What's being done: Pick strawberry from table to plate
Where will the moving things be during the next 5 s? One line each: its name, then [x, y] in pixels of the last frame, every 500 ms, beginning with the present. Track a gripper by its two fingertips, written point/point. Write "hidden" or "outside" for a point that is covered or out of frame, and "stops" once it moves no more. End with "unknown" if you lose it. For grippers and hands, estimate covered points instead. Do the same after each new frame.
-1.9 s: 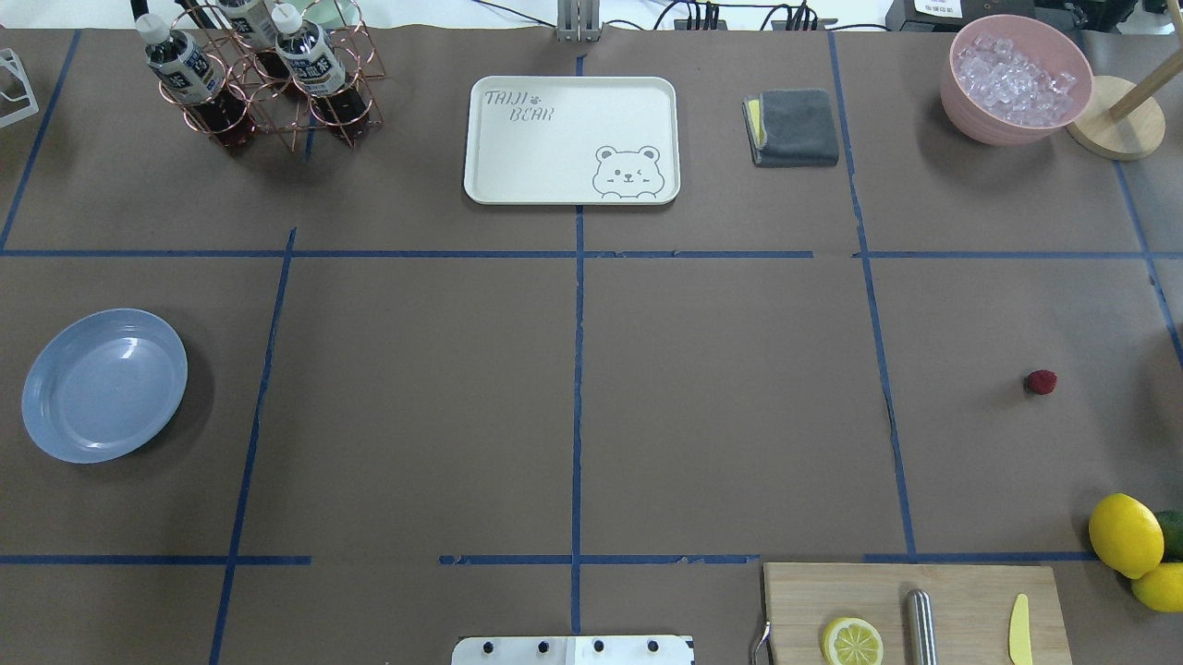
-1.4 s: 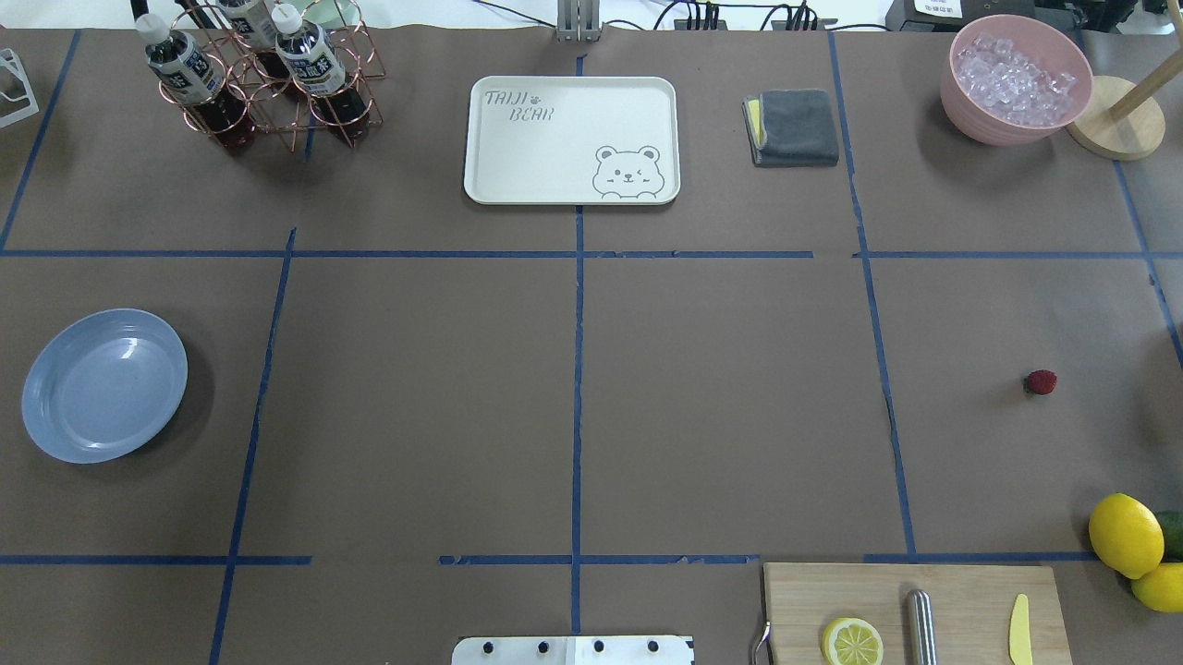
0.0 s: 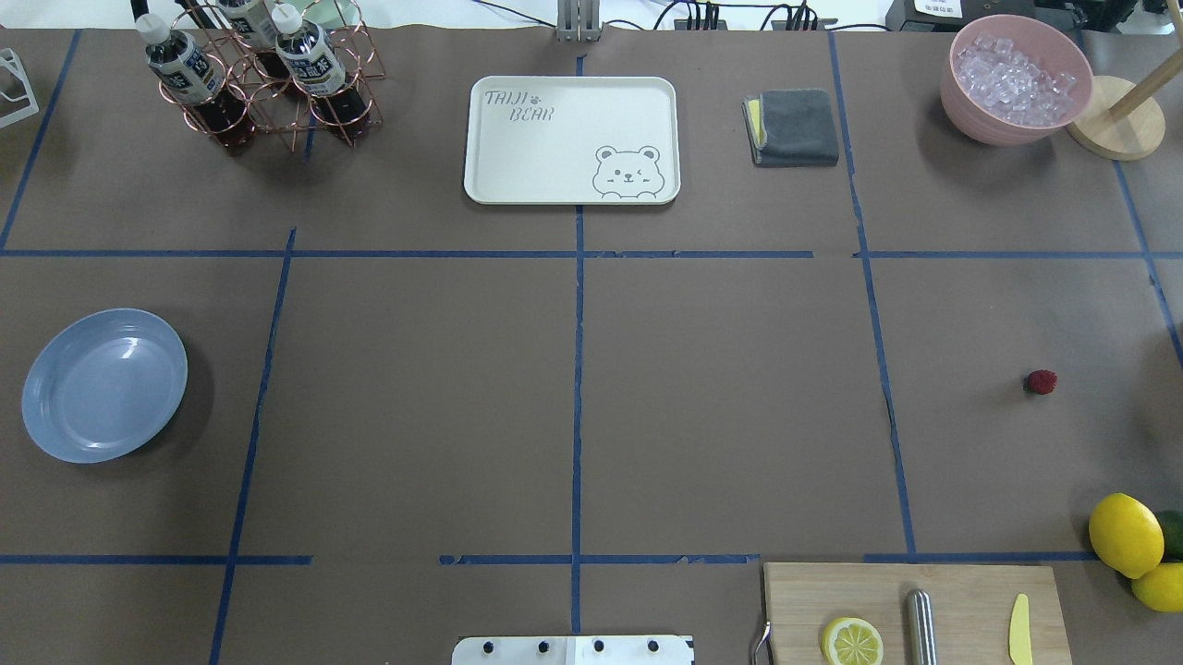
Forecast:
blue plate: [104, 386] [104, 386] [104, 386] [104, 386] [113, 391] [177, 372] [345, 334] [551, 335] [574, 361] [573, 371] [573, 373]
robot's left gripper: outside outside outside/[33, 360] [21, 377]/[54, 381] [50, 383]/[59, 385] [108, 367]/[110, 367] [282, 298]/[284, 298] [479, 332]/[482, 331] [503, 355]/[506, 355] [504, 364]/[508, 363] [486, 362]/[523, 361]

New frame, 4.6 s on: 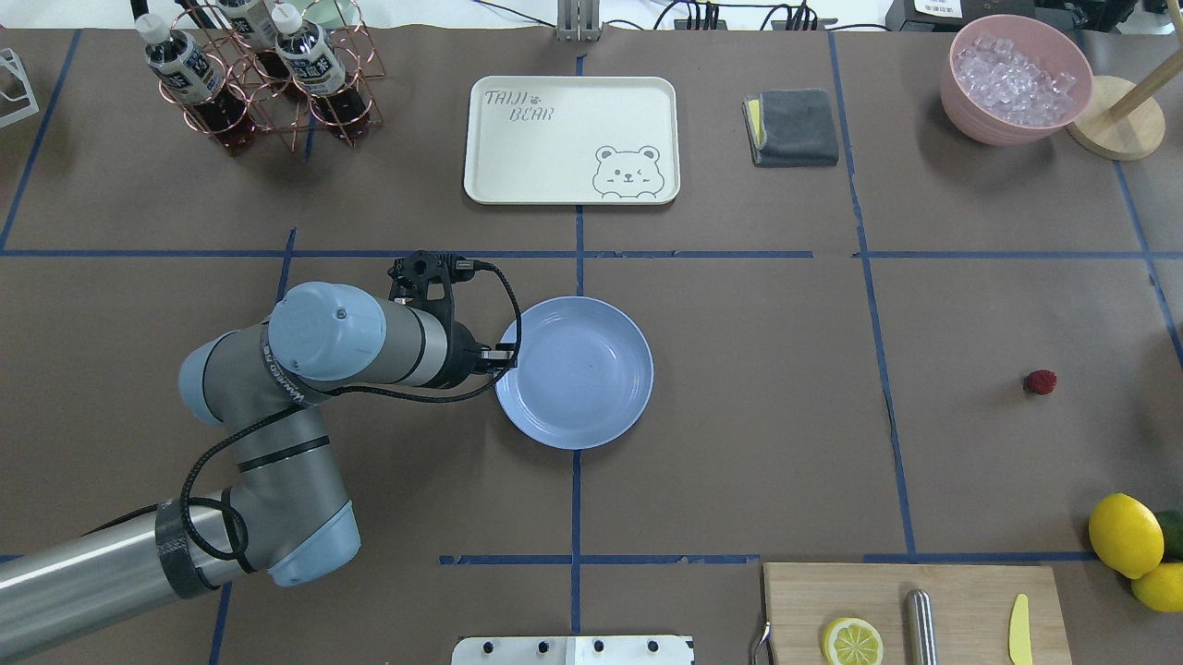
robot's left gripper: [503, 364]/[508, 364] [479, 355]/[523, 355] [336, 256]/[398, 275] [13, 158]/[81, 189] outside outside stops
robot's right gripper: outside outside outside outside [1136, 223]/outside [1040, 277]/[1110, 258] [1002, 343]/[1068, 327] [1009, 360]/[1068, 343] [1014, 377]/[1070, 361] [1008, 386]/[1060, 368] [1017, 382]/[1042, 373]

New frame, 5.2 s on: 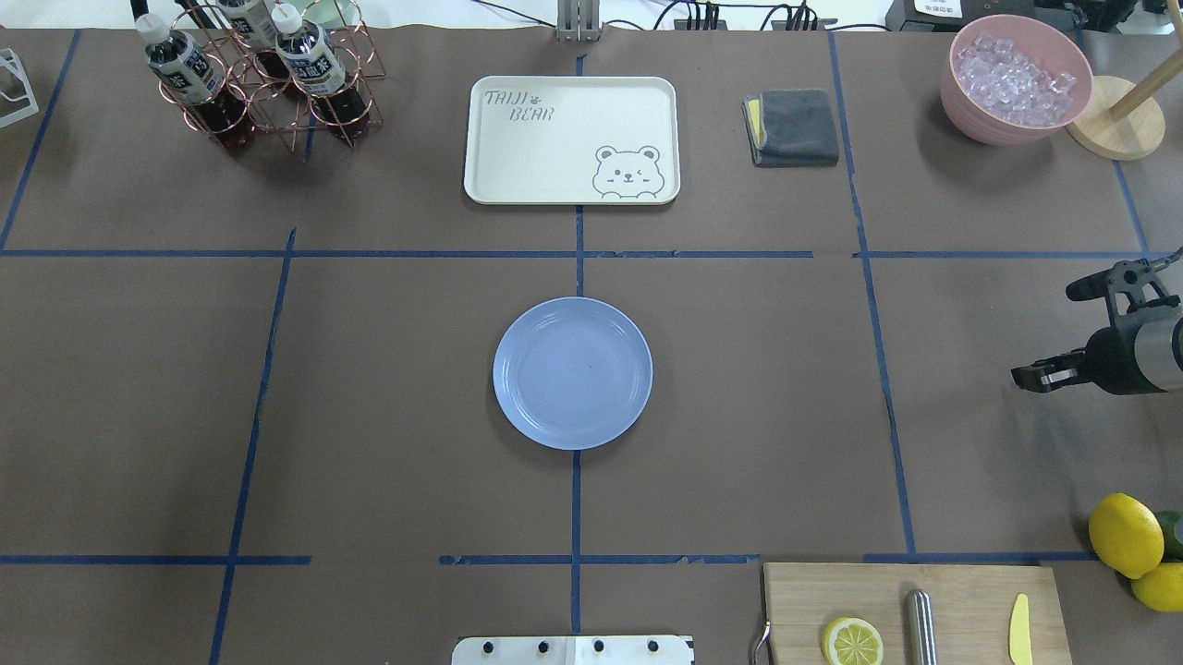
red strawberry: hidden hidden [702, 362] hidden hidden hidden hidden hidden [579, 382] stops
robot's right gripper: [1011, 377]/[1032, 370] [913, 355]/[935, 350] [698, 355]/[724, 353] [559, 369]/[584, 370] [555, 380]/[579, 380] [563, 377]/[587, 377] [567, 378]/[590, 378] [555, 377]/[593, 377] [556, 309]/[630, 311] [787, 186]/[860, 176] [1108, 184]/[1180, 160]

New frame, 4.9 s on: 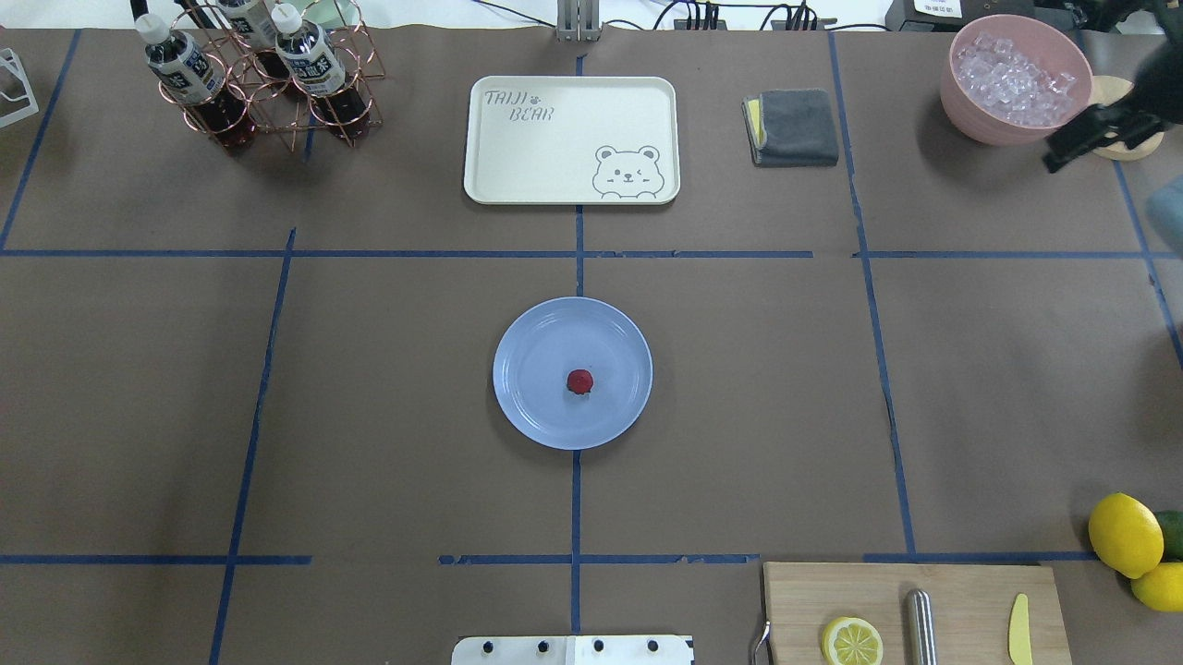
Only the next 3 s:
robot's right gripper: [1041, 169]/[1113, 147] outside outside stops

